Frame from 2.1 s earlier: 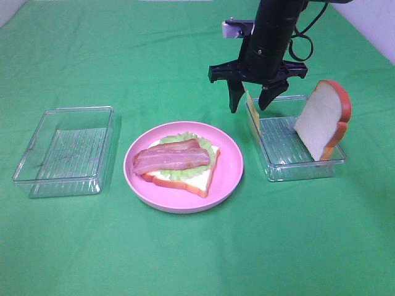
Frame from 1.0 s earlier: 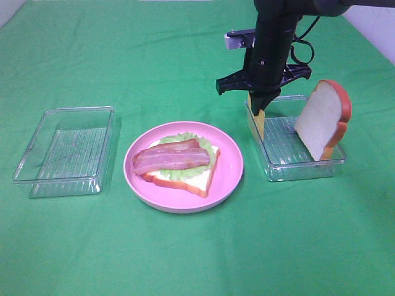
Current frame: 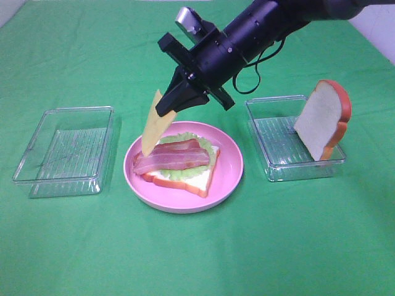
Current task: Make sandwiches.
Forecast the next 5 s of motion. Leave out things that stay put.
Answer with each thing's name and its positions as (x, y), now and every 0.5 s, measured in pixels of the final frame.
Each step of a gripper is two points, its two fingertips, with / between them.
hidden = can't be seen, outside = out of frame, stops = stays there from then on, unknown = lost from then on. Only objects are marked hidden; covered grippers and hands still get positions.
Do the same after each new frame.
yellow cheese slice: (157, 122) (173, 147) (179, 156) (179, 156) (179, 156) (179, 156) (179, 156) (179, 156) (179, 156) (179, 156) hidden
white bread slice: (323, 120) (323, 120) (323, 120) (323, 120) (323, 120) (321, 115) (318, 109) (302, 106) (230, 116) (182, 126) (179, 145)
black robot gripper: (159, 113)/(162, 116) (179, 139)/(186, 140) (179, 127)/(220, 136) (229, 83)/(276, 79) (305, 82)/(359, 76) (318, 85)/(360, 79) (321, 89)/(349, 84) (310, 95)/(326, 91) (243, 105)/(258, 109) (195, 115)/(213, 126) (181, 127)/(214, 152)

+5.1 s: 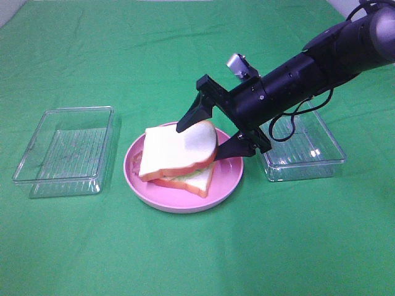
black robot gripper: (178, 131)/(214, 158) (212, 127)/(256, 138) outside outside outside outside outside outside outside outside outside

